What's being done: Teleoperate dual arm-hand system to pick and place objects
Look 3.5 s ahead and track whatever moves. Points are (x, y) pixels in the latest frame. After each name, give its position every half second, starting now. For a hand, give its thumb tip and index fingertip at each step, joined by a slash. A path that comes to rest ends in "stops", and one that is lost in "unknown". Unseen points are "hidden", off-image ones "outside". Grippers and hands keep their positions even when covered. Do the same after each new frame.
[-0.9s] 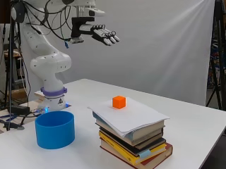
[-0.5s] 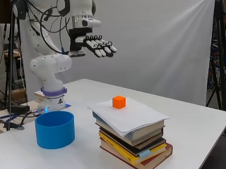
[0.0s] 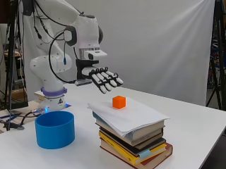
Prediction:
orange cube: (119, 102) (119, 102) (117, 86) (87, 91) (62, 98) (61, 110) (61, 123) (60, 130)
robot hand: (116, 85)/(123, 83) (117, 99)/(126, 96) (114, 84)/(118, 88) (85, 89)/(86, 93) (64, 89)/(63, 93) (75, 70)/(77, 68) (87, 51)/(90, 44) (93, 39)/(98, 30)

